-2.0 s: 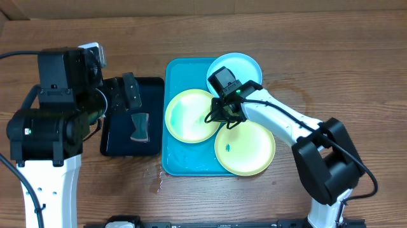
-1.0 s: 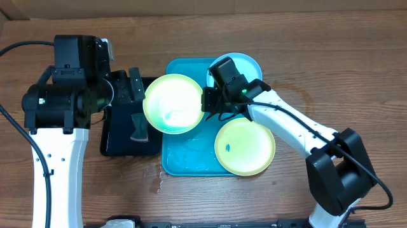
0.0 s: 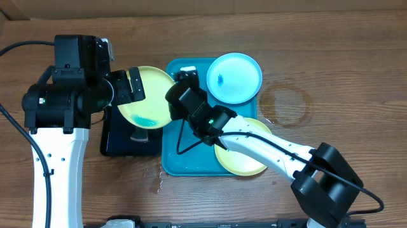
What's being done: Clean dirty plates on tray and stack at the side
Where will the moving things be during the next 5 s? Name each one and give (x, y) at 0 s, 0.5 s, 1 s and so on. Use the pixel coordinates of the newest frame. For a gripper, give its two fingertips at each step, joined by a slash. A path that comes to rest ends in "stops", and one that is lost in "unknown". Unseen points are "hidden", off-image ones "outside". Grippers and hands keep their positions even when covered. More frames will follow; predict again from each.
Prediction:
yellow plate: (147, 98) (137, 79) (127, 60) (118, 42) (120, 46) (121, 44) (125, 47) (132, 67) (154, 78) (209, 67) (266, 81)
robot's right gripper: (179, 92)/(179, 92) (167, 62)/(167, 62) (160, 38)/(160, 38) (157, 36)/(157, 36) (158, 39)/(158, 39) (160, 38)/(160, 38) (161, 41)/(162, 41) (166, 57)/(166, 57) (184, 75)/(184, 75) (240, 68)/(240, 68) (295, 94)/(295, 94)

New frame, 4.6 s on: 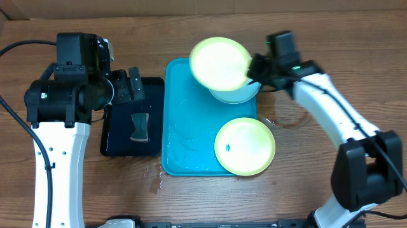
yellow plate: (221, 64) (277, 85) (281, 91) (286, 97) (289, 102) stops
robot's right gripper: (252, 71)/(252, 71) (304, 99)/(304, 99) (319, 110)/(319, 110) (313, 120)/(314, 120) (310, 120)/(312, 122) (306, 117)/(314, 124) (298, 117)/(313, 127) (295, 119)/(314, 129) (273, 140)/(293, 146) (271, 149)/(285, 153) (273, 149)/(280, 152)

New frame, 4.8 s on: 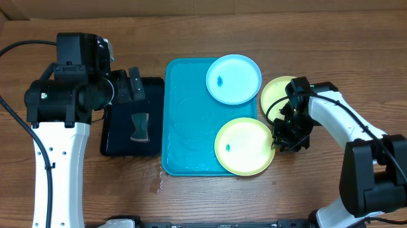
yellow plate: (245, 146) (245, 146) (245, 146) (243, 146) (225, 139) (211, 132) (211, 129) stops
robot's right gripper: (273, 150)/(280, 152) (273, 148)/(280, 150) (274, 148)/(278, 150) (273, 149)/(275, 149) (256, 143)/(257, 143) (236, 136)/(236, 136) (237, 131)/(246, 133) (239, 132)/(248, 134) (239, 122)/(251, 125) (236, 128)/(247, 131) (237, 135)/(244, 138)

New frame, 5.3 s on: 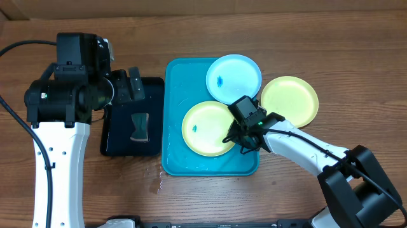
robot's left gripper: (104, 92)/(140, 83) (104, 92)/(140, 83) (104, 92)/(140, 83) (104, 92)/(140, 83) (104, 92)/(140, 83) (105, 91)/(142, 82) (126, 126)/(143, 122) (134, 128)/(149, 124) (135, 126)/(147, 125) (132, 121)/(144, 120) (134, 123)/(145, 121)

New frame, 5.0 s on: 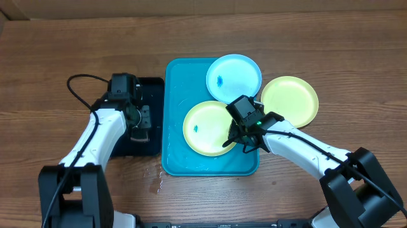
green sponge: (140, 127) (139, 124) (138, 122) (139, 120) (141, 120) (141, 120) (141, 121) (134, 106) (172, 98) (196, 115) (195, 117)
robot's left gripper: (134, 123)/(145, 121) (139, 128)/(144, 128) (138, 123)/(138, 123) (139, 120)/(140, 120) (139, 120)/(140, 120) (139, 120)/(140, 120) (139, 123)/(139, 123) (133, 106)/(133, 106) (174, 98)/(174, 98) (194, 114)/(195, 114) (194, 113)/(195, 113)

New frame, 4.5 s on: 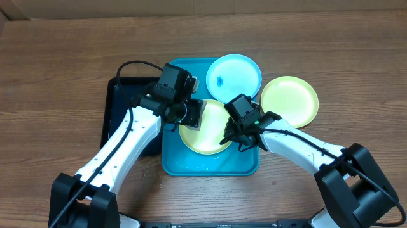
green sponge: (196, 115) (195, 117) (194, 120) (192, 122) (199, 119) (197, 116) (195, 121) (198, 117) (194, 123) (205, 125) (213, 125)
robot's left gripper: (194, 114)/(195, 114) (194, 113)/(195, 113) (192, 117)/(192, 117) (194, 124)/(194, 124) (204, 114)/(204, 114) (195, 118)/(195, 118) (205, 126)/(205, 126) (208, 112)/(208, 112) (192, 126)/(192, 126) (212, 128)/(212, 128) (215, 121)/(215, 121)

